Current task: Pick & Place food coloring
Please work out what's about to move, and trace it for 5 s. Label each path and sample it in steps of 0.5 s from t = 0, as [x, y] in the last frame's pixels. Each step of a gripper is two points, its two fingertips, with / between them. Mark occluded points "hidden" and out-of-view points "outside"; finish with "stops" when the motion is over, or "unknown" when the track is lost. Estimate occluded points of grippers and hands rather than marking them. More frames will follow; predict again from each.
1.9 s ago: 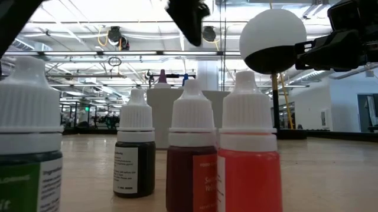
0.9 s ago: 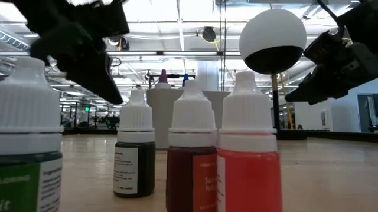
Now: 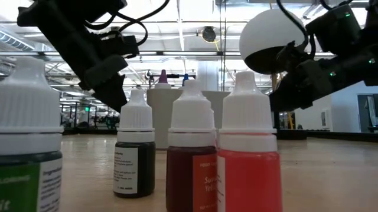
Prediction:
white plastic bin: [204, 120] [204, 120] [202, 118] [202, 120] [203, 120] [211, 120] [218, 119] [219, 119] [214, 119] [210, 119] [206, 119]
robot's left gripper: [134, 117]/[134, 117] [145, 116]/[145, 116] [149, 116]/[149, 116] [150, 116]/[150, 116] [140, 121]/[140, 121] [131, 121]/[131, 121] [134, 104]/[134, 104] [149, 102]/[149, 102] [153, 109]/[153, 109] [153, 111]/[153, 111] [148, 115]/[148, 115]
robot's right gripper: [251, 112]/[251, 112] [252, 114]/[252, 114] [251, 107]/[251, 107] [253, 112]/[253, 112] [255, 115]/[255, 115] [260, 120]/[260, 120] [277, 118]/[277, 118] [272, 128]/[272, 128] [267, 137]/[267, 137] [264, 149]/[264, 149] [254, 146]/[254, 146]

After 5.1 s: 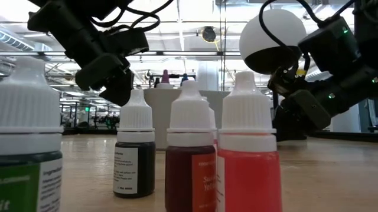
robot's left gripper: [149, 115]/[149, 115] [150, 115]/[150, 115] [150, 116]/[150, 116] [125, 111]/[124, 111] [111, 76]/[109, 77] [101, 29]/[100, 29] [103, 57]/[103, 57] [103, 60]/[102, 59] [103, 63]/[101, 62] stops
robot's right gripper: [251, 146]/[251, 146] [249, 147]/[249, 147] [250, 147]/[250, 147] [267, 149]/[267, 149] [303, 81]/[303, 81] [266, 40]/[266, 40] outside/[204, 5] [202, 45]/[174, 60] [220, 97]/[189, 101] [211, 119]/[182, 119] [212, 120]/[181, 121]

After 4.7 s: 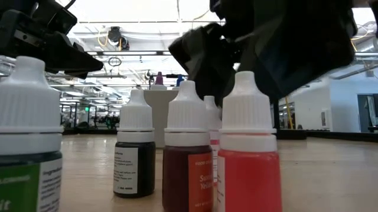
pink food coloring bottle: [210, 144] [210, 144] [209, 97] [210, 49] [219, 42] [226, 43] [229, 70] [231, 68] [231, 88] hidden hidden
robot's left gripper: [103, 63]/[101, 62] [103, 63]/[101, 62] [103, 65]/[101, 64] [102, 68]/[100, 67] [102, 69]/[100, 68] [102, 73]/[100, 73] [103, 71]/[100, 72] [108, 73]/[106, 75] stops
robot's right gripper: [212, 120]/[181, 121] [211, 123]/[186, 123] [201, 126]/[192, 126] [205, 7]/[200, 11] outside [219, 45]/[218, 44] [226, 67]/[224, 66] [228, 64]/[226, 63] [228, 85]/[226, 85] [221, 92]/[219, 92] [216, 102]/[214, 101]

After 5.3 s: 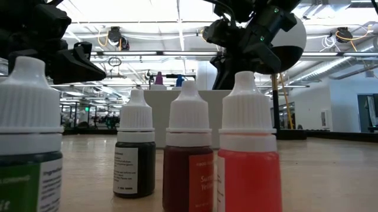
white plastic bin: [200, 120] [200, 120] [201, 120] [204, 120] [208, 120] [211, 120] [216, 120] stops
robot's left gripper: [107, 74]/[105, 75] [107, 74]/[105, 75] [107, 74]/[105, 75] [107, 74]/[105, 75] [107, 74]/[105, 75] [106, 74]/[105, 75] [107, 74]/[105, 75] [107, 74]/[105, 75] [107, 74]/[105, 74] [111, 64]/[110, 65] [104, 100]/[104, 100]
robot's right gripper: [214, 98]/[213, 97] [219, 100]/[217, 100] [221, 112]/[219, 112] [221, 112]/[219, 112] [227, 106]/[226, 106] [234, 108]/[233, 107] [234, 114]/[232, 113] [234, 114]/[232, 113] [228, 99]/[226, 99] [263, 52]/[263, 52] [310, 117]/[310, 117]

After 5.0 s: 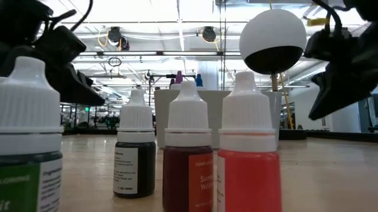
white plastic bin: [218, 120] [216, 120] [214, 120] [213, 120] [209, 120] stops
robot's left gripper: [104, 100]/[104, 100] [134, 112]/[133, 112] [139, 110]/[139, 110] [139, 110]/[139, 110] [139, 110]/[138, 110] [131, 104]/[131, 104] [139, 59]/[139, 59] [133, 17]/[133, 16] outside outside outside
robot's right gripper: [310, 117]/[310, 117] [287, 132]/[287, 132] [267, 137]/[267, 137] [265, 134]/[265, 134] [261, 129]/[261, 129] [269, 127]/[269, 127] [281, 71]/[281, 71] [305, 32]/[305, 32] [309, 46]/[309, 46] stops

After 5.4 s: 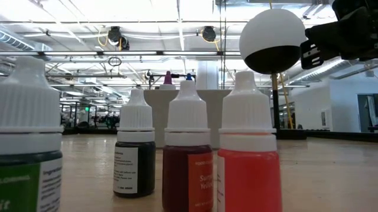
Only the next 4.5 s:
dark blue food coloring bottle: hidden hidden hidden hidden hidden hidden hidden hidden [97, 1] [102, 25]
robot's left gripper: outside outside [63, 73]/outside [32, 140]/outside [60, 143]/outside [30, 143]/outside [39, 60]/[3, 44] outside outside [106, 18]/[100, 14]

